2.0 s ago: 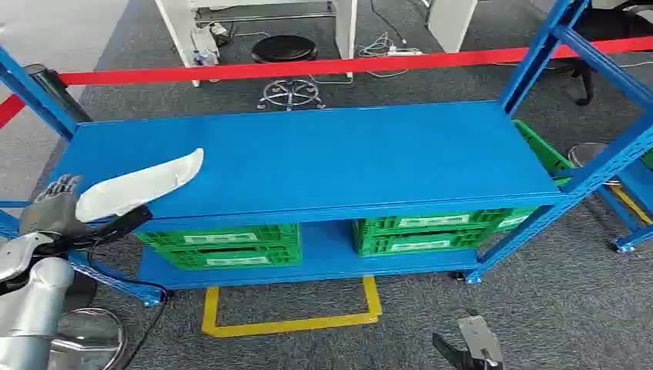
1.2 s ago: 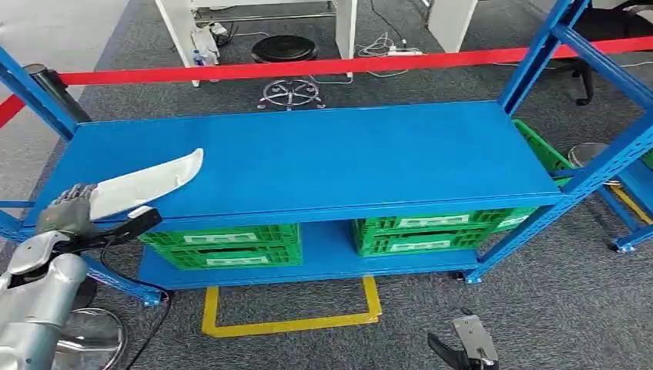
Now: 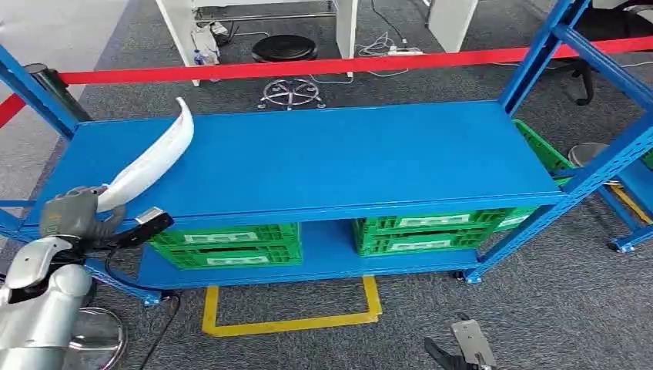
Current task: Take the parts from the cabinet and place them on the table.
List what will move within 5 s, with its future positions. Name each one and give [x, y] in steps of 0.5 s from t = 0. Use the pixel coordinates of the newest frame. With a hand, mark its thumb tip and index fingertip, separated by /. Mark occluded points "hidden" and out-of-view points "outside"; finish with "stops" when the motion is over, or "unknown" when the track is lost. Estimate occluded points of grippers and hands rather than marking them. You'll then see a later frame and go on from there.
white curved plastic part: [151, 164] [184, 163] [211, 175] [219, 182] [217, 181] [214, 180] [210, 176] [214, 177] [220, 177] [227, 179] [235, 182]
left robot hand: [120, 206]/[107, 187] [147, 214]/[132, 198] [171, 231]/[159, 219] [178, 242]/[167, 232] [177, 244]/[165, 233] [176, 244]/[162, 233] [175, 243]/[158, 231] [181, 241]/[163, 230] [186, 239]/[168, 227] [191, 240]/[173, 226] [197, 241]/[179, 225]
right robot hand: [428, 340]/[460, 314] [431, 345]/[466, 321] [439, 352]/[478, 329] [444, 357]/[484, 335] [444, 361]/[484, 340] outside outside outside outside outside outside

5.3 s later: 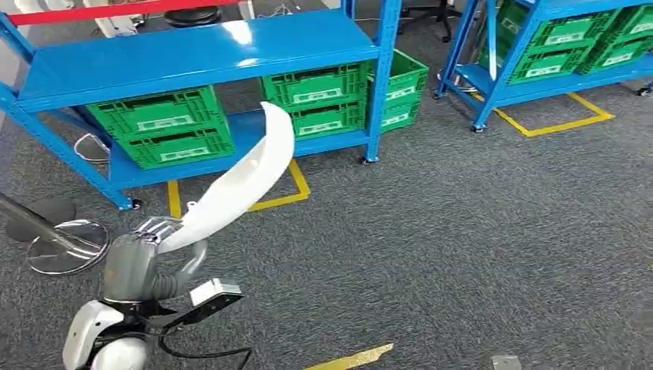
white curved plastic part: [239, 183] [243, 184] [244, 184] [237, 183] [224, 180] [217, 178] [215, 177] stops
left robot hand: [200, 241]/[182, 224] [206, 243]/[184, 223] [209, 244]/[185, 223] [206, 244]/[180, 224] [198, 242]/[171, 223] [193, 240]/[165, 221] [193, 238]/[164, 219] [190, 236]/[162, 217] [188, 234]/[161, 216] stops

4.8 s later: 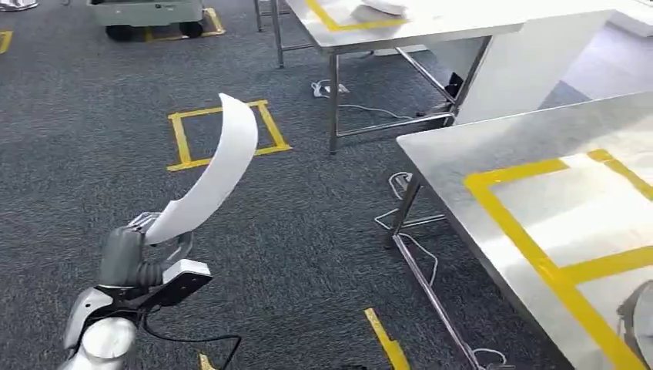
white curved plastic part: [212, 175] [210, 175] [207, 174] [203, 173] [201, 168] [209, 154] [214, 145] [214, 143] [212, 143] [209, 166] [217, 170]
left robot hand: [186, 234]/[160, 216] [184, 235]/[159, 217] [183, 233]/[157, 215] [180, 233]/[155, 215] [175, 228]/[152, 210] [180, 213]/[157, 197] [185, 203]/[161, 188] [186, 199]/[163, 184] [183, 196]/[163, 181] [179, 206]/[167, 189] [191, 214]/[169, 186]

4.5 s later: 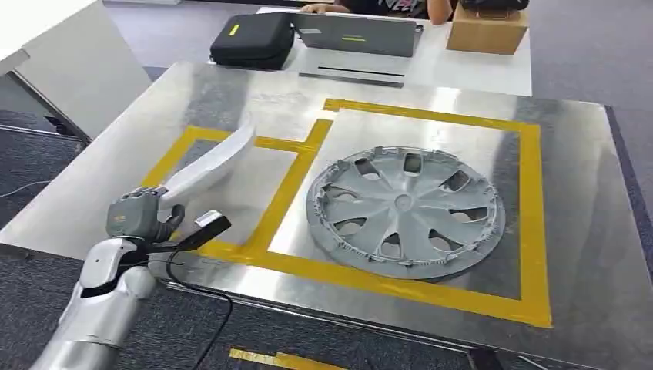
white curved plastic part: [209, 166] [217, 170] [224, 174] [230, 178] [222, 178] [222, 160] [238, 139] [245, 121] [241, 102] [251, 85] [253, 73]
left robot hand: [179, 206]/[167, 189] [191, 214]/[169, 186] [203, 223]/[171, 183] [204, 233]/[166, 185] [133, 257]/[100, 211] [62, 278]/[23, 238] [49, 286]/[9, 253] [40, 292]/[2, 268] outside outside outside

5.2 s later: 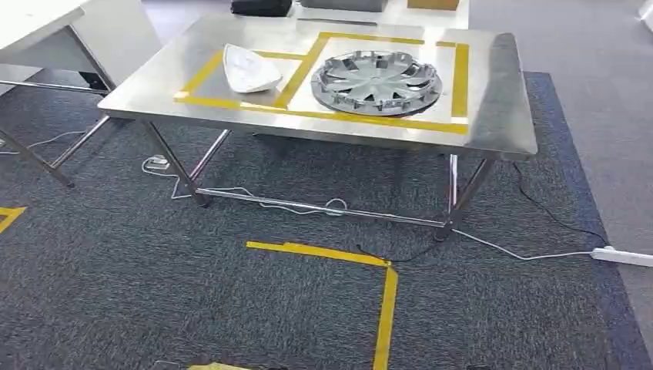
white curved plastic part: [249, 69] [274, 52] [325, 45] [418, 42] [491, 49] [578, 68] [638, 86] hidden hidden hidden hidden

